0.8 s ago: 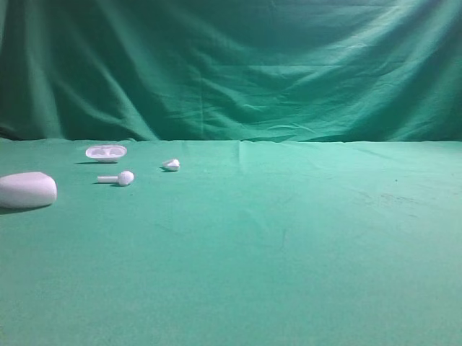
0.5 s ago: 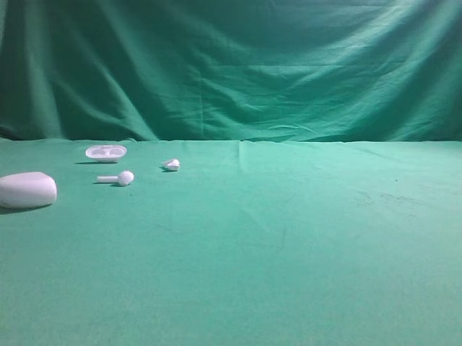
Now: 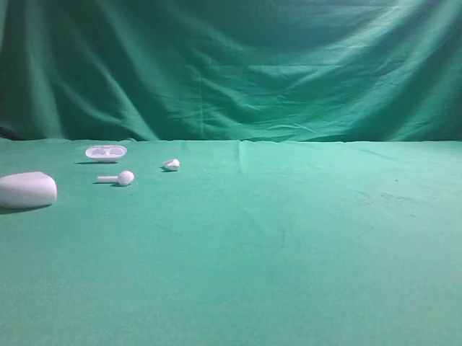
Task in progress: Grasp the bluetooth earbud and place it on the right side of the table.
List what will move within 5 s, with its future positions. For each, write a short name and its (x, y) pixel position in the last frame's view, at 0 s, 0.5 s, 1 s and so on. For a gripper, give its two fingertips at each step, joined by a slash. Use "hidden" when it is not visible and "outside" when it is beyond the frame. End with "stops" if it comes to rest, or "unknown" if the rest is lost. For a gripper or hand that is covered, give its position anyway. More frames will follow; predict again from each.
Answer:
white bluetooth earbud: (171, 165) (171, 165) (171, 165) (171, 165) (171, 165) (171, 165) (171, 165) (172, 165) (177, 161) (209, 97) (332, 16)
black robot gripper: outside outside outside outside (312, 90)/(327, 91) (163, 130)/(202, 125) (147, 160)/(203, 154) (157, 168)/(196, 164) (169, 166)/(191, 164) (204, 101)/(221, 99) (240, 30)/(256, 27)

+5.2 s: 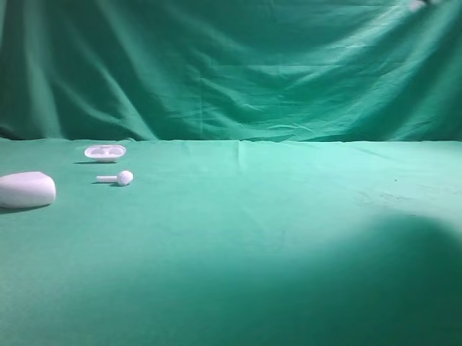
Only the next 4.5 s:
white bluetooth earbud: (422, 4) (450, 117) (455, 147) (460, 178) stops

